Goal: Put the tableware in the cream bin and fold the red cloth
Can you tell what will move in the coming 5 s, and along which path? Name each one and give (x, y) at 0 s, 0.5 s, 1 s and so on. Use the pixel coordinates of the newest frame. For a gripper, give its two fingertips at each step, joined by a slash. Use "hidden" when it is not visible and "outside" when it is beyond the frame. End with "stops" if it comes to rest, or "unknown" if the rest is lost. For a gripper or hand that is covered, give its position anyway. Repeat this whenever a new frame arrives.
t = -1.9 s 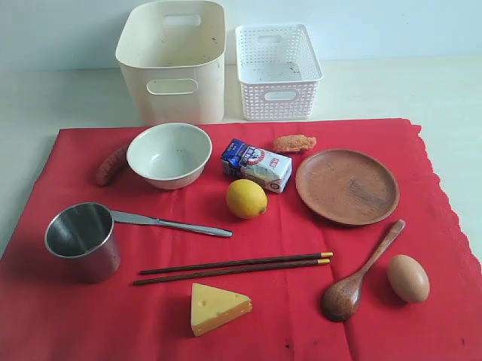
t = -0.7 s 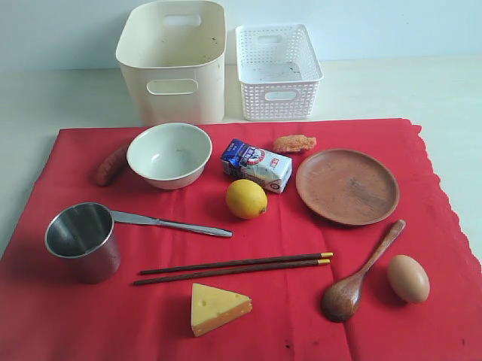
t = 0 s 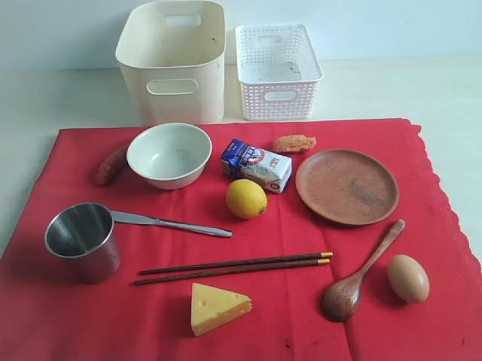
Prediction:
robot's right gripper: outside outside outside outside outside (402, 115)/(402, 115) (316, 110)/(338, 100) (305, 139)/(320, 121) (284, 151)/(297, 134) (282, 151)/(294, 133) (278, 142)/(296, 119)

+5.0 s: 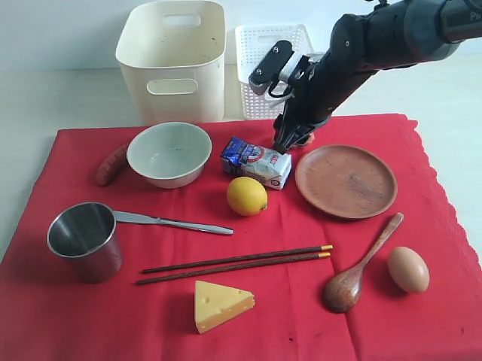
fried chicken nugget: (296, 138) (288, 99) (281, 60) (275, 30) (277, 39) (276, 56) (268, 83) (268, 83) hidden hidden hidden
robot's right gripper: (278, 142)/(296, 119) (281, 150)/(295, 129) (268, 48)/(292, 28) (266, 49)/(291, 34) (270, 58)/(295, 45) (268, 59)/(297, 43) (262, 33)/(303, 13) (271, 32)/(301, 12) (254, 98)/(255, 97) (248, 96)/(248, 96) (248, 97)/(248, 97)

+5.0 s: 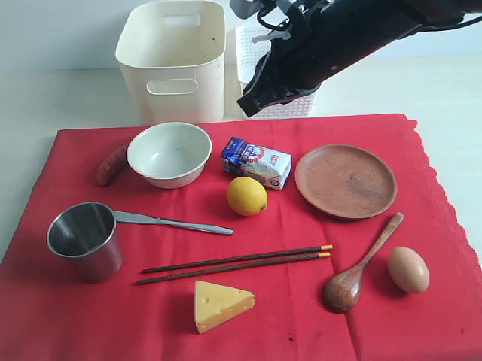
yellow lemon: (247, 196) (247, 196) (247, 196) hidden hidden hidden hidden hidden (260, 75) (289, 45) (286, 54)
robot's right gripper: (248, 97)/(248, 97) (269, 130)/(270, 130) (242, 154)/(245, 150) (224, 207)/(253, 181) (226, 223)/(254, 195) (213, 215)/(244, 182) (208, 205)/(231, 181) (198, 168)/(222, 143) (247, 83)/(275, 63) (272, 57)/(300, 42) (270, 71)/(296, 57)

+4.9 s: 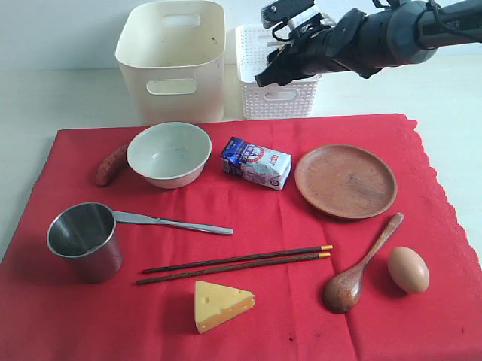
yellow lemon: (285, 54) (287, 55) (283, 82) (282, 88) stops
robot's right gripper: (270, 68)/(296, 54) (274, 68)/(300, 55) (271, 68)/(305, 53) (263, 60)/(298, 46) (259, 55)/(270, 49) (303, 82)/(303, 82) (319, 201)/(323, 199) (368, 255)/(410, 238) (381, 263)/(429, 246) (370, 285)/(415, 268) (372, 280)/(406, 266)

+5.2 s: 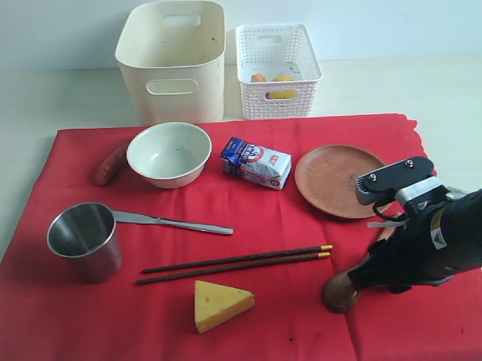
robot's right gripper: (370, 275)/(404, 261) (342, 199)/(376, 187) (290, 109)/(321, 96) (275, 55)/(302, 47) (260, 68)/(285, 62) (249, 68)/(287, 60) (259, 37)/(300, 28) (273, 0)/outside (228, 103)/(264, 69) (212, 187)/(242, 146) (193, 294)/(204, 233)

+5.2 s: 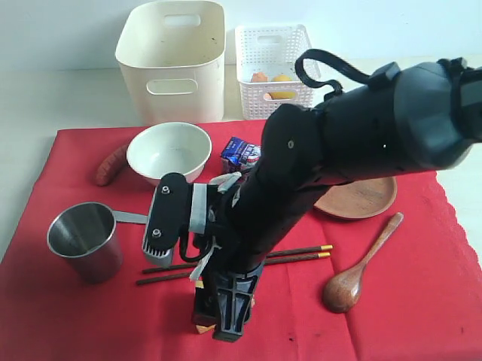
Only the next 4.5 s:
yellow cheese wedge: (219, 305) (217, 301) (214, 296) (244, 204) (275, 113) (297, 41) (288, 48) (280, 56) (278, 55) (258, 70)
robot's right gripper: (197, 321)/(205, 256) (207, 326)/(216, 268) (210, 317)/(216, 278) (197, 282)/(203, 242) (232, 154)/(245, 123) (285, 53)/(309, 32) (270, 59)/(291, 47) (269, 65)/(291, 55) (269, 61)/(291, 52) (258, 61)/(302, 43)

